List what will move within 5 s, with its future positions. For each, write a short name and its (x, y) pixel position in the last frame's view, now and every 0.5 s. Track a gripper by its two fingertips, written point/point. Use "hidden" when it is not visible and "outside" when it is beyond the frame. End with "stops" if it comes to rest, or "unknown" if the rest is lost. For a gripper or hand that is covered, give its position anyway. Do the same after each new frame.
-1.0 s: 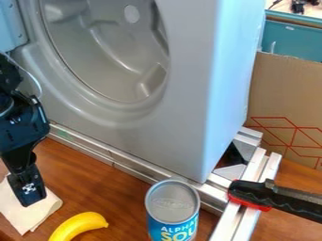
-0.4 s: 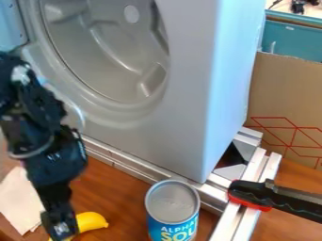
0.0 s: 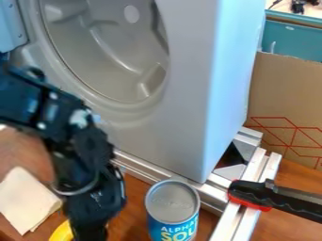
beige round toy food: hidden hidden hidden hidden hidden (87, 178) (66, 108) (85, 87) (106, 71) (108, 73) (116, 70)
black robot gripper: outside outside outside outside outside outside (34, 131)/(53, 144) (68, 115)/(90, 120) (93, 97)/(112, 100) (94, 89)/(112, 91) (99, 85)/(119, 86)

